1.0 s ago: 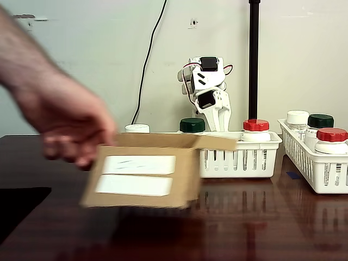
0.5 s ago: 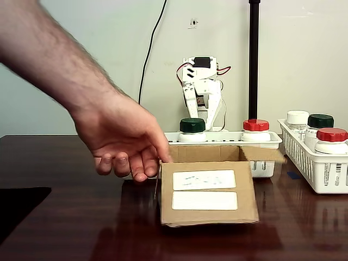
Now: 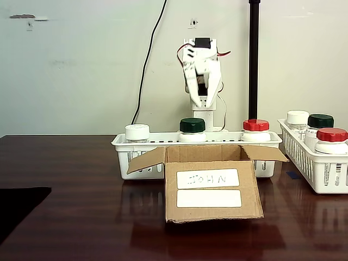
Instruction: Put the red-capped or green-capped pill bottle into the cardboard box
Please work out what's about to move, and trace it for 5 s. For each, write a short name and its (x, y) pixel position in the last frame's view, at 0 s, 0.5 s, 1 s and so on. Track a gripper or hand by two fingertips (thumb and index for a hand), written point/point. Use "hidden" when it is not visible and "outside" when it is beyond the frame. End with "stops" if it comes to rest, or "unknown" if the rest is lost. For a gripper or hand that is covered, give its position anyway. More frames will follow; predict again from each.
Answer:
red-capped pill bottle: (256, 147) (256, 147) (256, 147) (256, 147) (256, 147) (256, 147) (255, 147) (255, 147) (253, 129) (246, 101) (227, 115)
green-capped pill bottle: (319, 144) (319, 144) (319, 144) (319, 144) (319, 144) (319, 144) (322, 123) (326, 102) (205, 135) (178, 159) (177, 164)
white robot gripper: (200, 107)/(208, 107) (217, 98)/(250, 97) (223, 114)/(256, 112) (226, 125)/(260, 122) (232, 119)/(264, 117) (248, 122)/(279, 121) (245, 130)/(275, 129) (243, 139)/(271, 136) (245, 120)/(272, 119) (240, 90)/(268, 91) (215, 104)/(247, 105)
human hand: outside outside outside (91, 28)/(84, 50) (131, 49)/(125, 66) (183, 32)/(175, 49) (255, 61)/(259, 64) (328, 90)/(343, 79) (202, 123)/(223, 114) (79, 102)/(78, 111) outside

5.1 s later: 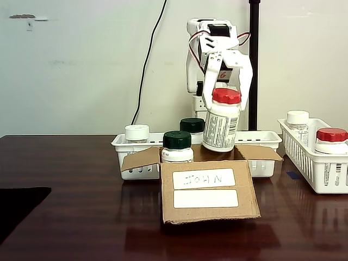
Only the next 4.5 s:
cardboard box labelled JOHN: (207, 182) (207, 182) (207, 182) (205, 182) (193, 181) (108, 162) hidden (4, 176) stops
red-capped pill bottle: (222, 120) (225, 144) (223, 156) (221, 166) (216, 164) (144, 146) hidden hidden hidden hidden
green-capped pill bottle: (177, 164) (177, 164) (178, 164) (177, 163) (172, 161) (99, 142) hidden hidden hidden hidden
white robot gripper: (209, 109)/(243, 110) (209, 136)/(245, 135) (205, 121)/(242, 121) (201, 102)/(234, 102) (199, 68)/(210, 68) (208, 91)/(215, 90) (215, 121)/(223, 121) (224, 136)/(232, 135) (234, 139)/(240, 138) (237, 140)/(242, 138)
human hand: outside outside outside (90, 139)/(95, 179) (131, 142)/(136, 175) (66, 127)/(64, 153) outside outside outside outside

